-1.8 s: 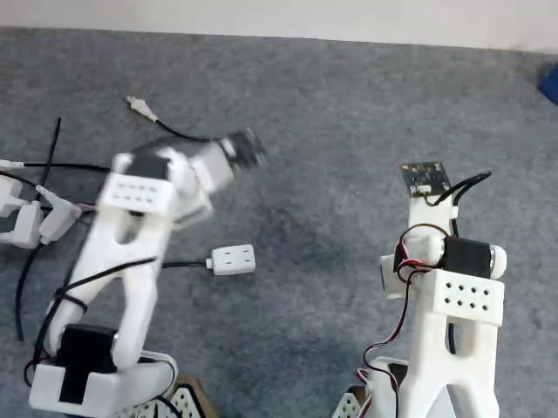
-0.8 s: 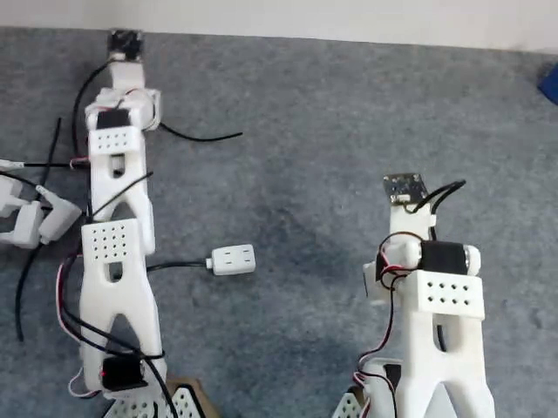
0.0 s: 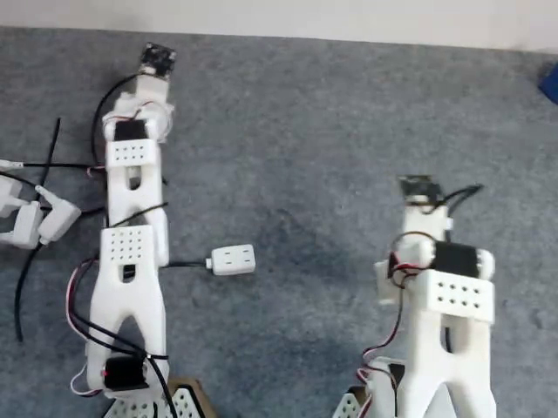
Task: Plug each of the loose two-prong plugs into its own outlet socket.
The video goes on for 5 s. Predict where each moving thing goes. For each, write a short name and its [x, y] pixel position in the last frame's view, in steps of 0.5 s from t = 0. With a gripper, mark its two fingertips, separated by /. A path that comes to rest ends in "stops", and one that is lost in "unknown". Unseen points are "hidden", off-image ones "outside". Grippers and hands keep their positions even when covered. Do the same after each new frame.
white two-prong plug with black cord: [151, 146] hidden [354, 232] [360, 268] [366, 305] [353, 327] [366, 300] [362, 305] [357, 286] [352, 268] [312, 267]
left gripper: [142, 125]/[150, 127] [296, 148]/[303, 152] [339, 195]/[347, 200] [213, 176]/[228, 179] [87, 157]/[109, 159] [65, 185]/[90, 192] [71, 190]/[103, 200] [75, 190]/[106, 200] [82, 191]/[114, 200] [90, 193]/[122, 199] [78, 163]/[111, 166]
right gripper: [398, 263]/[384, 265] [471, 286]/[455, 277] [506, 310]/[491, 298] [441, 290]/[427, 285] [377, 270]/[363, 272] [368, 283]/[356, 286] [382, 272]/[371, 266] [370, 268]/[360, 266] [358, 252]/[349, 253] [347, 236]/[339, 239] [296, 233]/[289, 239]

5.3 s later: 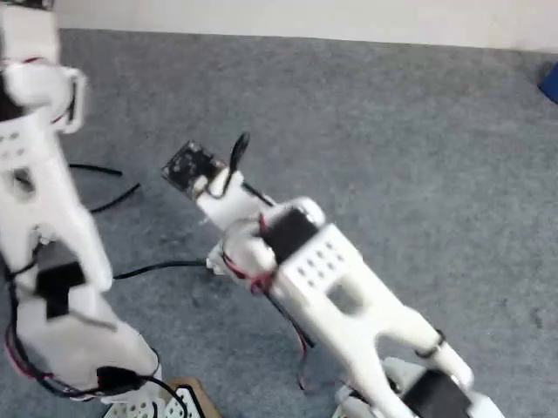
white two-prong plug with black cord: [257, 283] [269, 292] [267, 300] [266, 309] [268, 302] [275, 283] [292, 261] [235, 283] hidden hidden [284, 229]
left gripper: [54, 118]/[87, 118] [92, 161]/[144, 196] [128, 184]/[184, 219] [164, 207]/[223, 243] [172, 214]/[223, 243] [171, 219]/[223, 237] [131, 222]/[194, 217] [129, 222]/[199, 223] [132, 221]/[194, 223] [121, 218]/[184, 213] [111, 213]/[166, 200]
right gripper: [230, 242]/[223, 249] [242, 251]/[235, 259] [241, 263]/[234, 271] [240, 274]/[232, 282] [244, 266]/[237, 275] [251, 248]/[244, 258] [262, 235]/[255, 245] [214, 251]/[208, 259] [221, 243]/[213, 252] [269, 224]/[258, 236] [340, 218]/[325, 232]

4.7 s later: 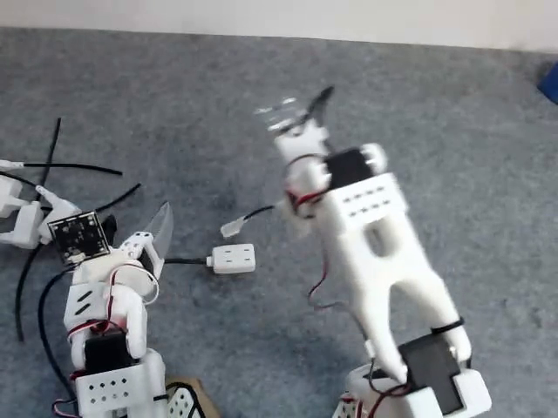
white two-prong plug with black cord: [269, 215] [295, 239] [295, 239] [295, 239] [294, 238] [292, 239] [289, 255] [282, 276] [275, 292] [279, 288] [286, 277]
left gripper: [112, 215]/[167, 201] [110, 212]/[166, 199] [109, 210]/[166, 198] [111, 209]/[167, 198] [115, 209]/[172, 197] [117, 209]/[174, 197] [129, 207]/[186, 200] [141, 201]/[202, 207] [155, 197]/[223, 226] [167, 209]/[237, 237] [166, 218]/[239, 242]
right gripper: [307, 207]/[292, 222] [363, 225]/[347, 239] [272, 225]/[260, 248] [262, 221]/[251, 244] [256, 223]/[250, 236] [256, 223]/[251, 233] [260, 225]/[253, 235] [258, 241]/[251, 251] [254, 263]/[246, 273] [254, 258]/[247, 268] [261, 245]/[253, 256]

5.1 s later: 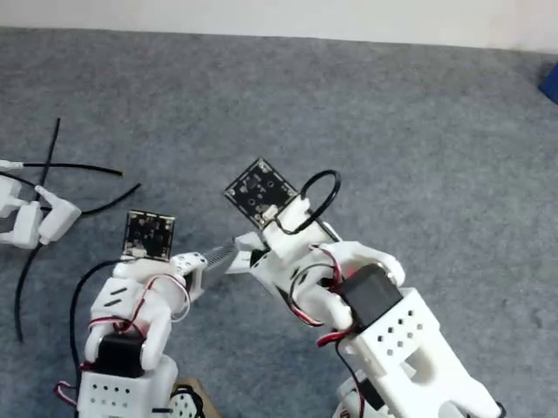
white two-prong plug with black cord: [288, 274] [288, 274] [287, 271] [280, 268] [271, 275] [274, 275] [275, 275] [275, 274] hidden [262, 249] [252, 239]
left gripper: [166, 219]/[239, 243] [160, 218]/[226, 241] [163, 210]/[228, 220] [168, 211]/[232, 225] [155, 201]/[226, 220] [168, 207]/[237, 227] [157, 210]/[226, 231] [127, 214]/[193, 223] [109, 216]/[173, 206] stops
right gripper: [262, 242]/[255, 253] [264, 244]/[256, 255] [263, 243]/[255, 253] [254, 240]/[246, 251] [244, 248]/[237, 259] [248, 249]/[241, 259] [249, 249]/[242, 259] [246, 245]/[239, 256] [239, 242]/[234, 252] [232, 246]/[232, 256] [228, 247]/[231, 256]

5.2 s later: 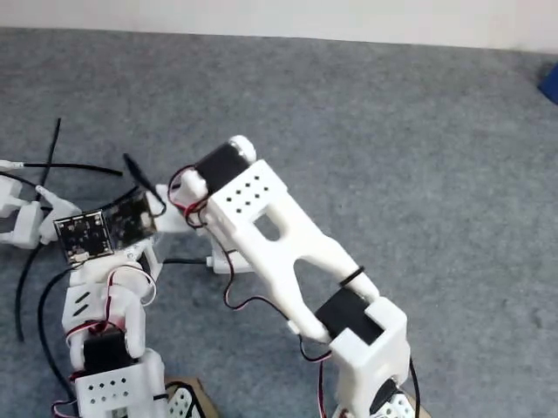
left gripper: [109, 216]/[173, 206] [109, 216]/[173, 206] [109, 216]/[173, 206] [109, 216]/[173, 206] [109, 216]/[173, 206] [109, 216]/[173, 206] [109, 216]/[174, 207] [111, 216]/[175, 207] [106, 217]/[170, 206] [77, 223]/[141, 202] [71, 225]/[135, 201]

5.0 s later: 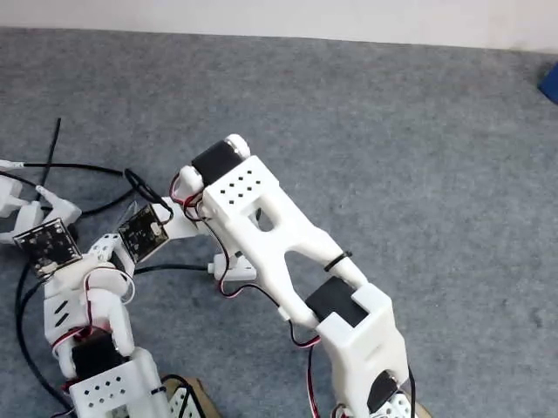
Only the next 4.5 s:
left gripper: [71, 225]/[135, 201] [71, 225]/[135, 201] [71, 225]/[135, 201] [71, 225]/[135, 201] [71, 225]/[135, 201] [71, 225]/[134, 202] [71, 225]/[134, 202] [71, 225]/[133, 202] [93, 224]/[156, 209] [152, 236]/[210, 249]
right gripper: [231, 249]/[240, 255] [231, 249]/[240, 255] [230, 250]/[239, 256] [228, 252]/[237, 258] [227, 254]/[236, 260] [225, 256]/[234, 262] [224, 259]/[233, 265] [224, 254]/[233, 264] [236, 209]/[236, 225] [326, 194]/[310, 207]

